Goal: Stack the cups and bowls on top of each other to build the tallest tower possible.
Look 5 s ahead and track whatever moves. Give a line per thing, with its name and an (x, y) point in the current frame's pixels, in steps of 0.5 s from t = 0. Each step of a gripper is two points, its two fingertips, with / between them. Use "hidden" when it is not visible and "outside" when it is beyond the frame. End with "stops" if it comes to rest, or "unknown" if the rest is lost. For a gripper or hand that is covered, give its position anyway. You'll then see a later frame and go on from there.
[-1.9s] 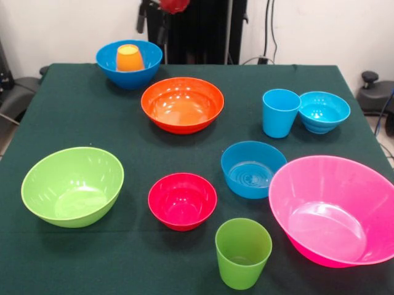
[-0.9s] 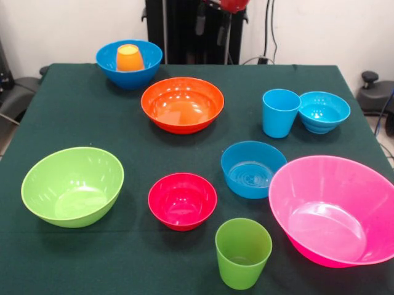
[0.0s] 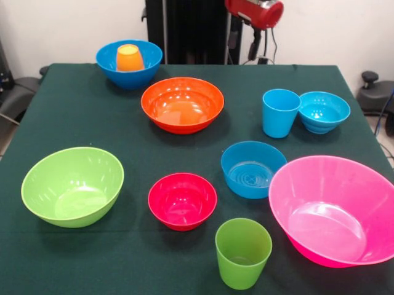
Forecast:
gripper: (249, 59)/(234, 50) (267, 67)/(252, 57) (281, 77)/(266, 67) (280, 82)/(265, 72) (272, 94)/(258, 83) (267, 100)/(254, 89) (264, 104)/(251, 93) (260, 110)/(247, 98) (262, 111)/(249, 99) (275, 94)/(261, 83) (281, 82)/(266, 71)

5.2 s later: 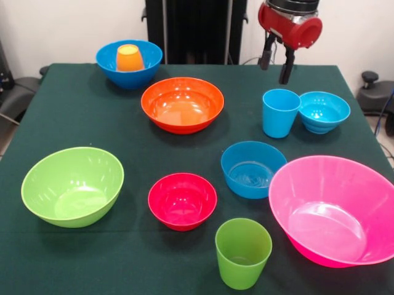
blue cup: (281, 113) (281, 113) (281, 113) (281, 113) (281, 113) (280, 114) (280, 114) (275, 114) stops
gripper: (280, 82)/(266, 71) (277, 87)/(264, 75) (275, 94)/(262, 82) (274, 102)/(262, 89) (268, 111)/(256, 98) (264, 112)/(252, 99) (263, 112)/(252, 99) (260, 114)/(249, 101) stops

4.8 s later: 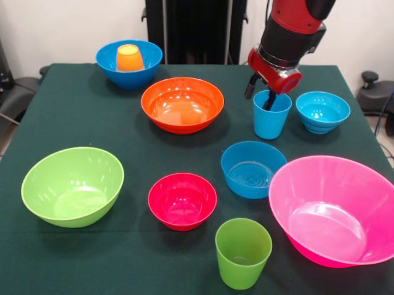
gripper: (261, 114)/(249, 101) (261, 114)/(249, 101) (261, 113)/(249, 100) (262, 113)/(250, 100) (263, 111)/(251, 98) (262, 111)/(250, 98) (260, 109)/(251, 100) (256, 103)/(256, 103) (256, 90)/(256, 90) (240, 62)/(240, 62) (239, 59)/(239, 59)

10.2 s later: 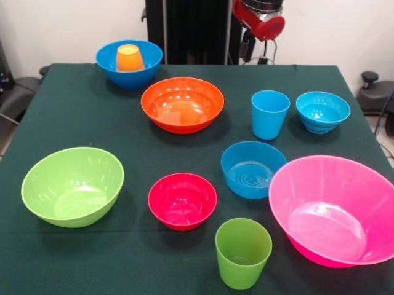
gripper: (243, 60)/(243, 60) (249, 65)/(238, 54) (250, 65)/(239, 53) (261, 64)/(249, 52) (270, 70)/(257, 59) (258, 81)/(247, 70) (241, 89)/(230, 77) (239, 89)/(229, 77) (249, 84)/(238, 72) (258, 78)/(247, 67) (264, 83)/(253, 71)

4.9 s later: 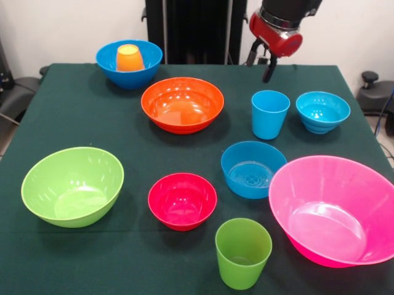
gripper: (263, 81)/(251, 70) (276, 104)/(265, 92) (273, 113)/(263, 100) (269, 113)/(260, 101) (263, 114)/(255, 101) (261, 115)/(253, 102) (260, 116)/(251, 103) (253, 118)/(245, 105) (250, 117)/(242, 104) stops

